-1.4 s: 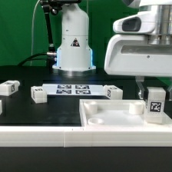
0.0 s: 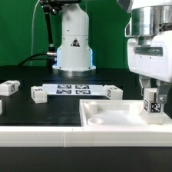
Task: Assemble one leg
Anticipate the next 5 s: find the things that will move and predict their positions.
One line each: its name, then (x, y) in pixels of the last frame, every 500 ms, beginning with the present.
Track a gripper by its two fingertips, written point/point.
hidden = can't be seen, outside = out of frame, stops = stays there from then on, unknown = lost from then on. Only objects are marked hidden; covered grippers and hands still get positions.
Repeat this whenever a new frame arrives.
gripper: (151, 98)/(157, 101) (142, 96)/(170, 100) (137, 98)/outside (137, 99)/(170, 100) (145, 100)/(162, 100) (144, 101)/(159, 102) (144, 100)/(156, 102) (149, 99)/(154, 102) (145, 98)/(157, 104) (140, 99)/(168, 105) (139, 101)/outside

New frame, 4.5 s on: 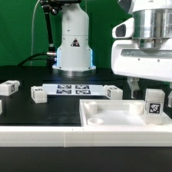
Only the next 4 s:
gripper: (140, 99)/(168, 105) (139, 101)/outside (137, 100)/(170, 102) (145, 101)/(161, 102) (147, 100)/(162, 103) (149, 100)/(157, 103) (151, 99)/(154, 103) (150, 98)/(156, 105) (143, 98)/(164, 105)

